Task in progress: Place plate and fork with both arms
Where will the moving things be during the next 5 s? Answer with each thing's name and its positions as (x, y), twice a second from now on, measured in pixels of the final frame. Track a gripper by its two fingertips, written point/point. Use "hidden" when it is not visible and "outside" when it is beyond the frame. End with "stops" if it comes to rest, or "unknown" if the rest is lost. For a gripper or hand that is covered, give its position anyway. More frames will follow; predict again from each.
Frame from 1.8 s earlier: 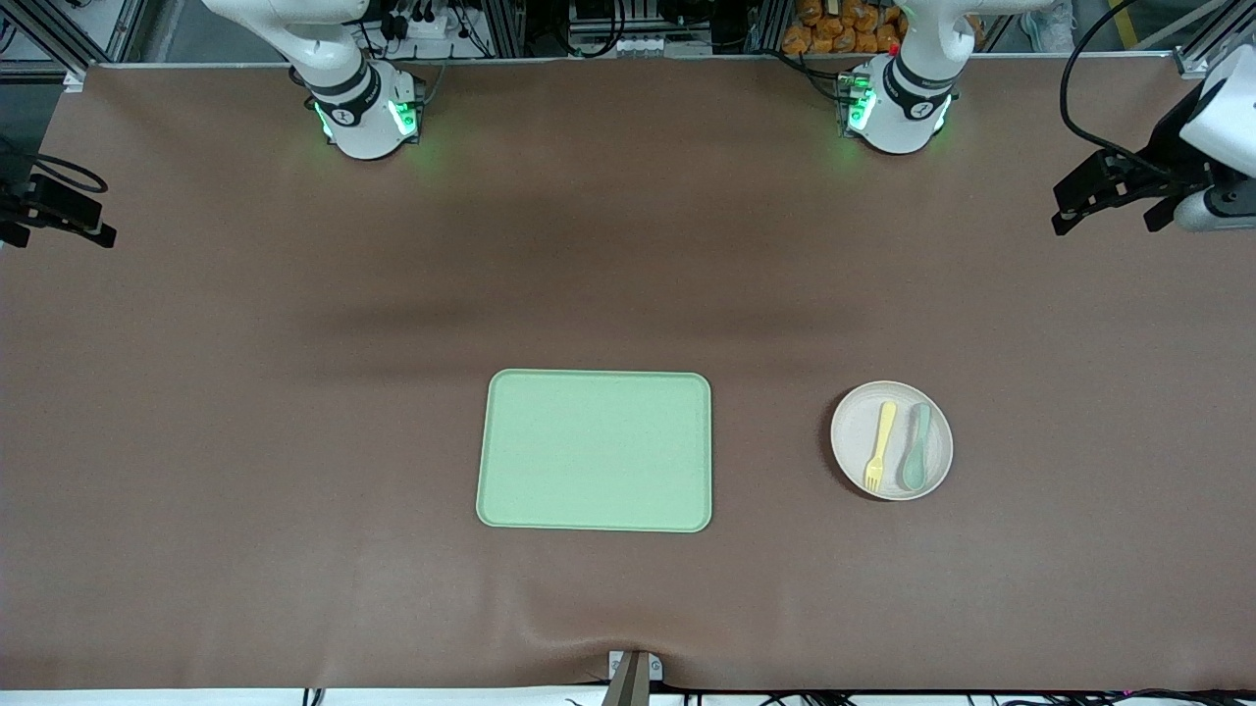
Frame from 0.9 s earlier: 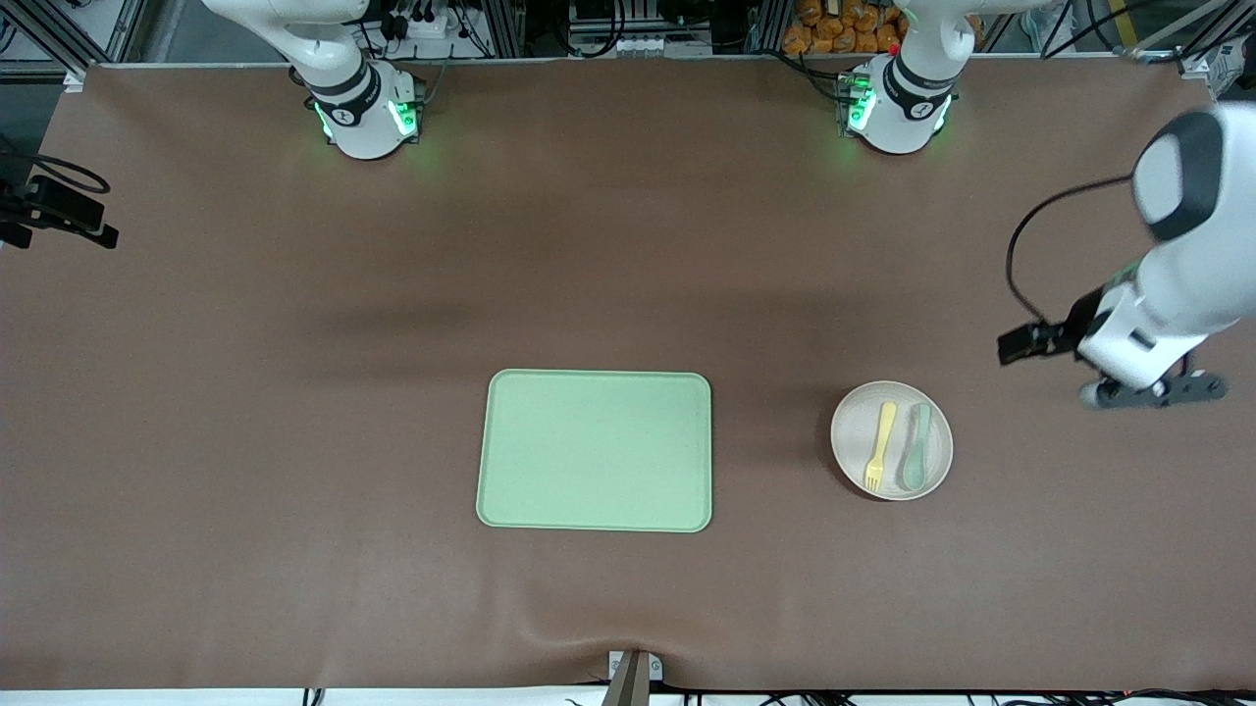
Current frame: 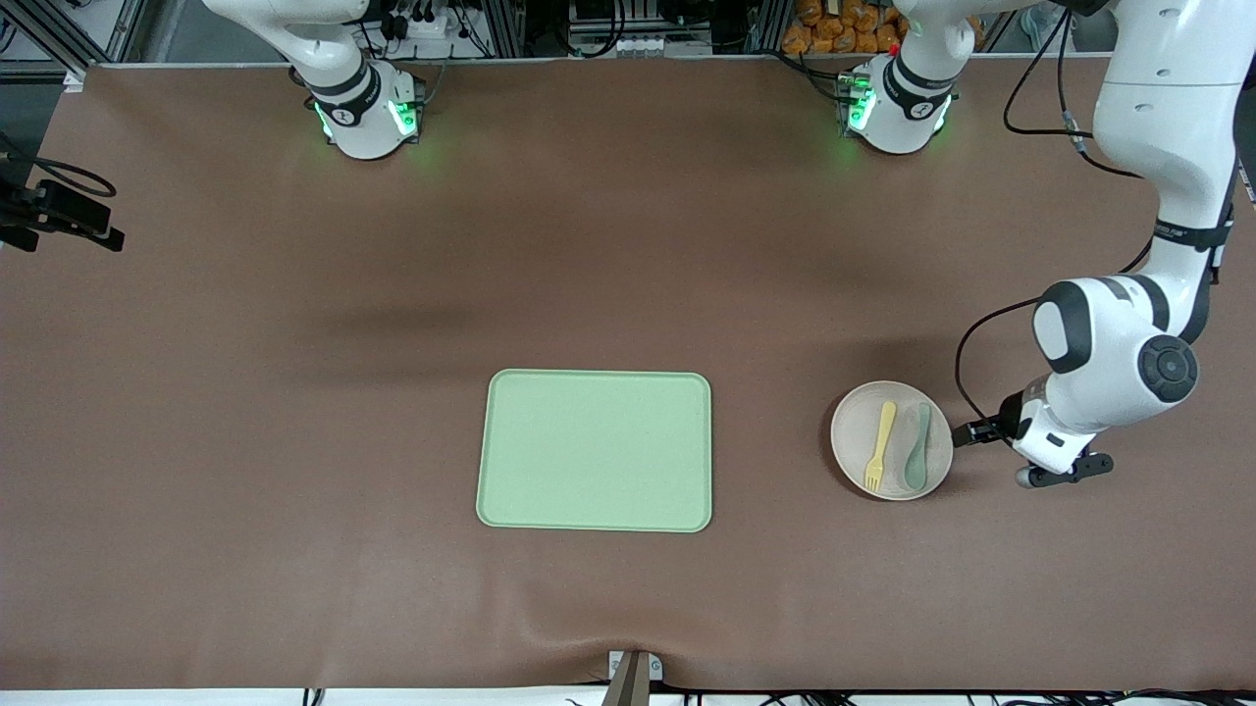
round beige plate: (891, 441) (891, 441) (896, 452) (880, 465) (832, 475) (737, 467) (677, 463) (651, 462) (636, 462) stops
yellow fork: (879, 447) (879, 447) (886, 455) (874, 472) (822, 483) (731, 473) (671, 471) (644, 469) (629, 469) stops
pale green spoon: (917, 447) (917, 447) (924, 455) (912, 465) (865, 477) (771, 469) (707, 465) (679, 462) (665, 461) stops
robot's left gripper: (956, 443)/(990, 435) (945, 448)/(975, 441) (941, 445)/(953, 443) (936, 452)/(939, 452) (894, 468)/(896, 468) (796, 455)/(799, 455) (731, 452)/(733, 451) (697, 451)/(700, 451) (683, 449)/(685, 449) (676, 460)/(695, 456) (705, 456)/(758, 448)
robot's right gripper: (39, 244)/(118, 243) (39, 245)/(119, 244) (40, 245)/(119, 244) (50, 251)/(129, 250) (51, 251)/(129, 249) (77, 263)/(152, 260) (126, 287)/(197, 282) (222, 339)/(287, 327) (369, 399)/(426, 379) (488, 437)/(540, 412) (539, 450)/(591, 431)

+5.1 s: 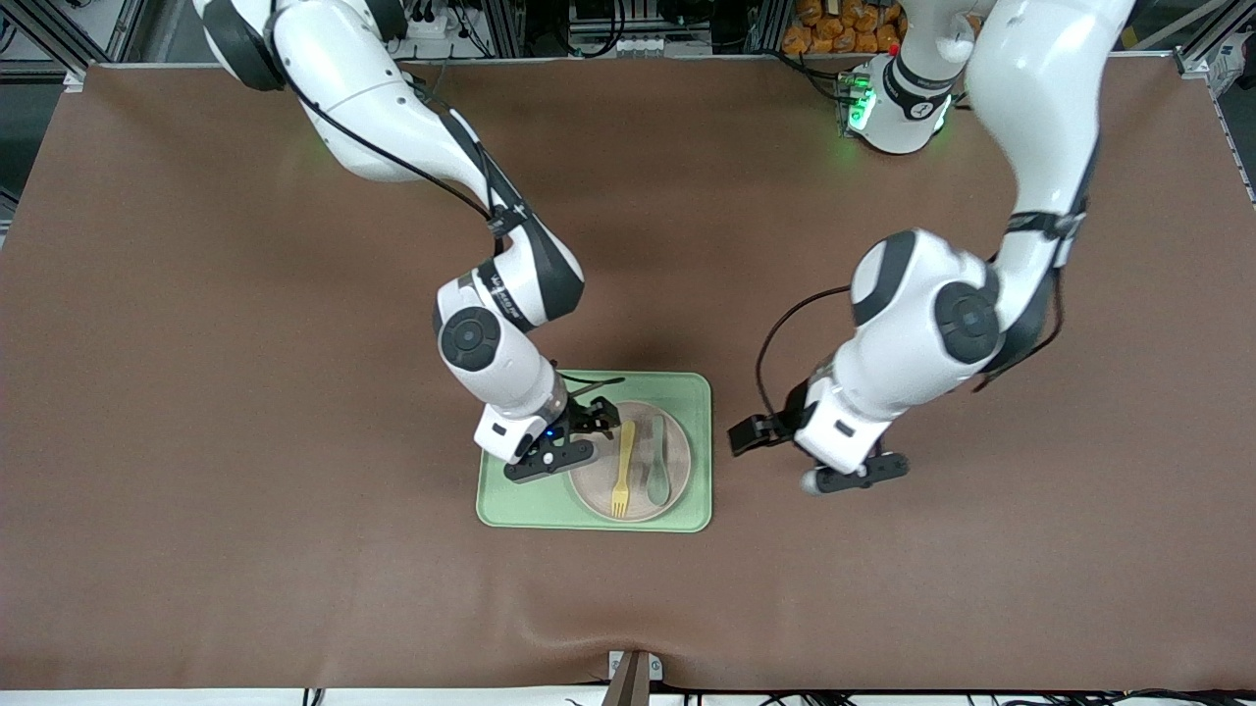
yellow fork: (624, 469) (624, 469) (624, 469) (624, 469) (624, 469) (628, 470) (627, 471) (612, 473) (565, 474) (525, 468) (515, 461)
robot's left gripper: (733, 449)/(788, 439) (844, 409)/(904, 395) (950, 387)/(1012, 372) (1024, 347)/(1093, 333) (1066, 311)/(1144, 302) (1093, 293)/(1176, 288) (1089, 278)/(1174, 275) (1082, 277)/(1167, 275) stops
robot's right gripper: (555, 451)/(608, 435) (578, 454)/(632, 444) (583, 461)/(635, 450) (591, 458)/(642, 446) (595, 454)/(646, 441) (610, 457)/(636, 449) (618, 456)/(629, 453) (607, 455)/(619, 452) (562, 457)/(575, 455) (507, 446)/(519, 446) (510, 442)/(522, 443)

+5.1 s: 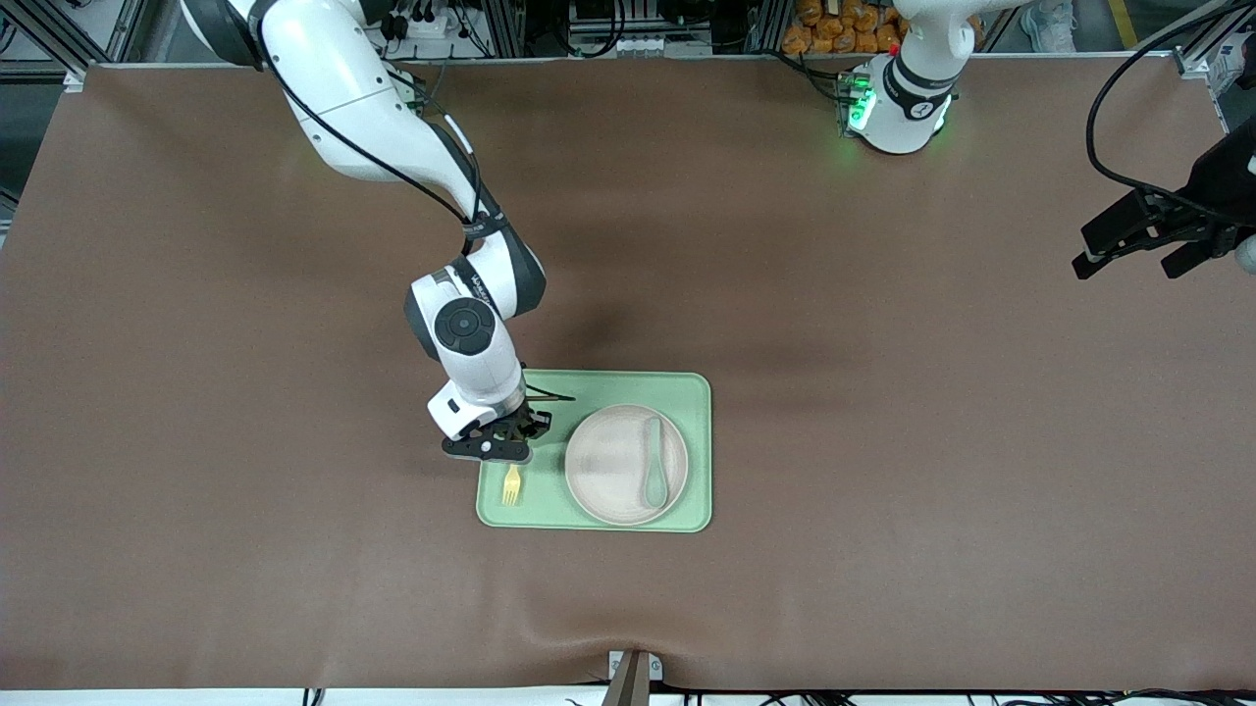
robot's left gripper: (1080, 273)/(1161, 271) (1081, 270)/(1163, 269) (1080, 270)/(1162, 269) (1073, 263)/(1155, 263) (1082, 263)/(1166, 261) (1084, 263)/(1169, 260) (1076, 260)/(1162, 258) (1053, 247)/(1139, 246) (1048, 245)/(1134, 245) (1057, 247)/(1145, 245) (1062, 248)/(1150, 245)
robot's right gripper: (511, 441)/(522, 442) (513, 434)/(524, 435) (497, 430)/(536, 434) (440, 396)/(499, 400) (284, 354)/(352, 349) (128, 279)/(198, 274) (87, 232)/(165, 228) (64, 233)/(146, 230) (72, 239)/(153, 236) stops

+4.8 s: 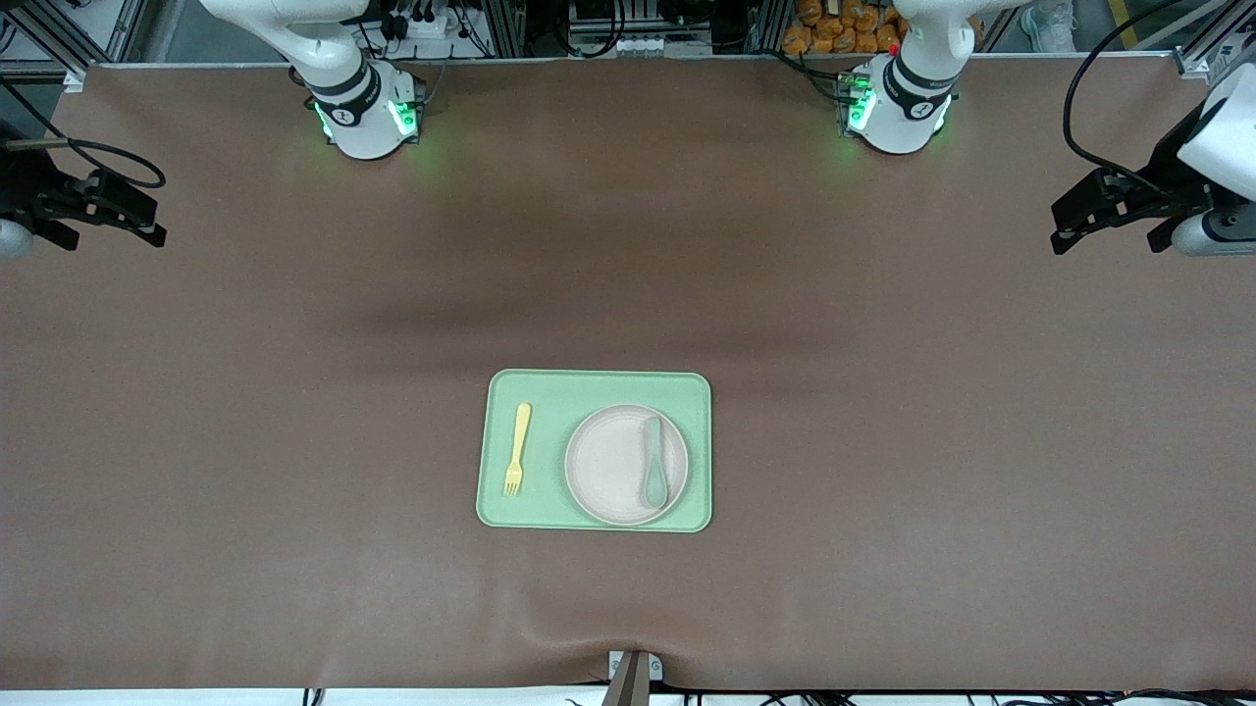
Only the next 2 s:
robot's right gripper: (79, 243)/(160, 240) (81, 249)/(162, 245) (83, 266)/(163, 263) (89, 273)/(169, 269) (91, 273)/(170, 270)

